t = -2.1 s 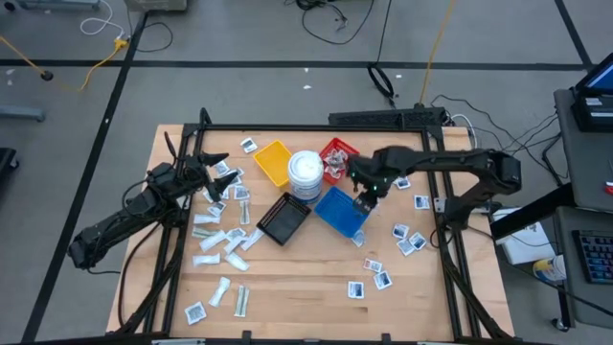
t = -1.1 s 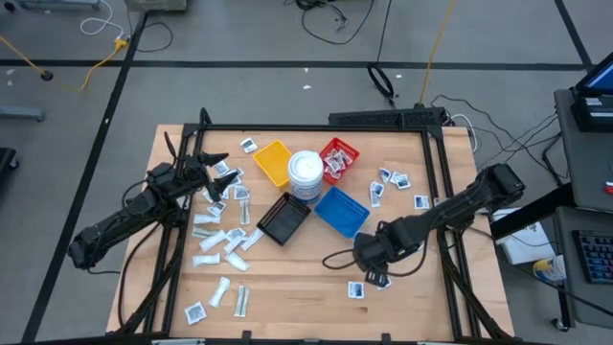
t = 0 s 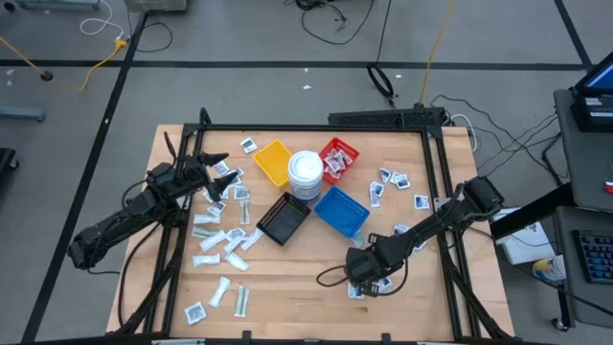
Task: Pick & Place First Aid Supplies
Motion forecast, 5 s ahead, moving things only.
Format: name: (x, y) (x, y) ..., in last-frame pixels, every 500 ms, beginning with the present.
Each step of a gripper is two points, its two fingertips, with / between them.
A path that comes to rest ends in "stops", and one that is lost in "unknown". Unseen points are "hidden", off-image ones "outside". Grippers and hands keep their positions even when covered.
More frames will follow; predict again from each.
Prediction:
robot's right gripper: (363, 269)/(364, 263) (365, 263)/(365, 263) (383, 251)/(383, 251) (374, 225)/(374, 225) (375, 185)/(375, 185) (360, 164)/(360, 164) (342, 152)/(342, 152) (335, 157)/(335, 157) (334, 160)/(337, 155) (338, 153)/(346, 147) (344, 151)/(353, 149)

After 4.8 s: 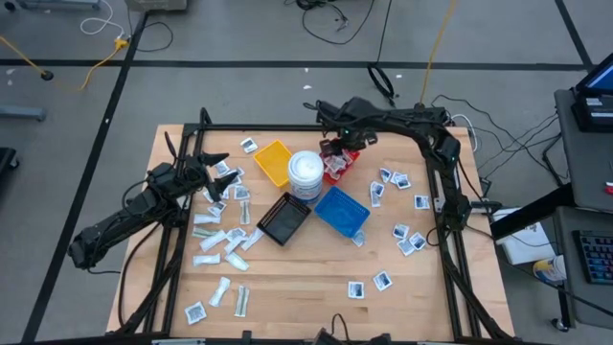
robot's right gripper: (343, 152)/(353, 149) (351, 160)/(361, 158) (370, 179)/(380, 179) (369, 184)/(379, 184) (370, 194)/(379, 193) (372, 199)/(381, 199) (375, 200)/(377, 200) (372, 196)/(373, 196) (380, 187)/(381, 187) (380, 185)/(381, 184) (358, 162)/(359, 162)

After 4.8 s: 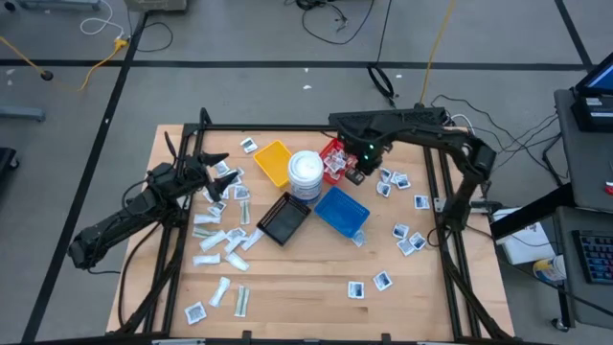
robot's right gripper: (367, 171)/(367, 171) (348, 151)/(349, 151) (344, 158)/(344, 157) (340, 162)/(343, 158) (339, 160)/(345, 152) (344, 158)/(351, 152) (364, 172)/(372, 167) (378, 182)/(386, 178) (376, 190)/(383, 184) (375, 191)/(379, 188) (379, 189)/(379, 189)

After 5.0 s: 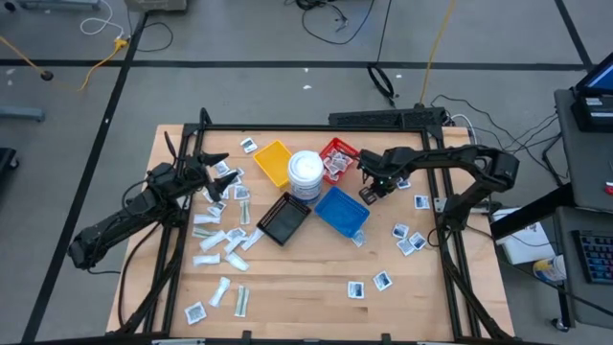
robot's right gripper: (379, 189)/(379, 189) (382, 181)/(383, 181) (371, 180)/(371, 179) (355, 197)/(355, 197) (347, 206)/(347, 206) (345, 217)/(345, 217) (343, 223)/(347, 214) (358, 215)/(361, 206) (367, 188)/(371, 182) (376, 167)/(382, 163) (380, 168)/(386, 164)

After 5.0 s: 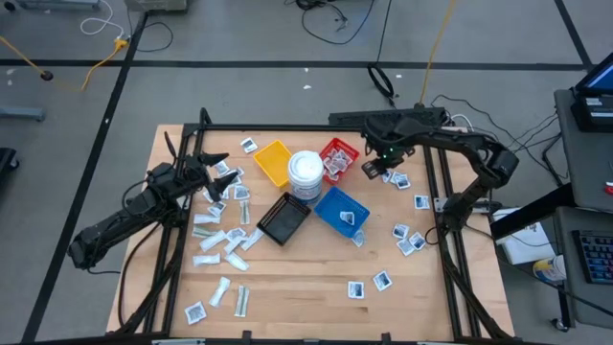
blue and white packet: (386, 175) (386, 175) (387, 175) (388, 169) hidden hidden hidden hidden hidden hidden (338, 218)
robot's right gripper: (380, 168)/(386, 164) (378, 174)/(384, 171) (379, 172)/(379, 172) (385, 167)/(385, 167) (373, 166)/(373, 166) (364, 191)/(364, 191) (356, 205)/(356, 205) (343, 213)/(343, 213) (341, 217)/(341, 214) (344, 210)/(349, 202) (362, 208)/(369, 201)

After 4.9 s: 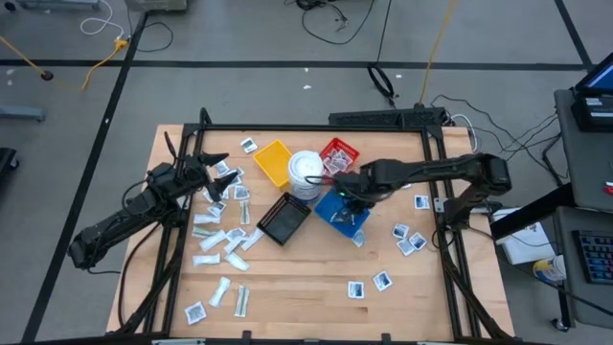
blue and white packet: (406, 246) (406, 246) (406, 246) (406, 245) (403, 241) (400, 236) (396, 224) (392, 236) (390, 246) stops
robot's right gripper: (355, 206)/(362, 200) (385, 213)/(392, 208) (398, 219)/(406, 214) (392, 226)/(399, 222) (393, 229)/(397, 226) (394, 224)/(394, 224) (390, 215)/(390, 215) (392, 216)/(392, 216) (380, 214)/(380, 214) (352, 202)/(352, 202) (342, 204)/(342, 204)

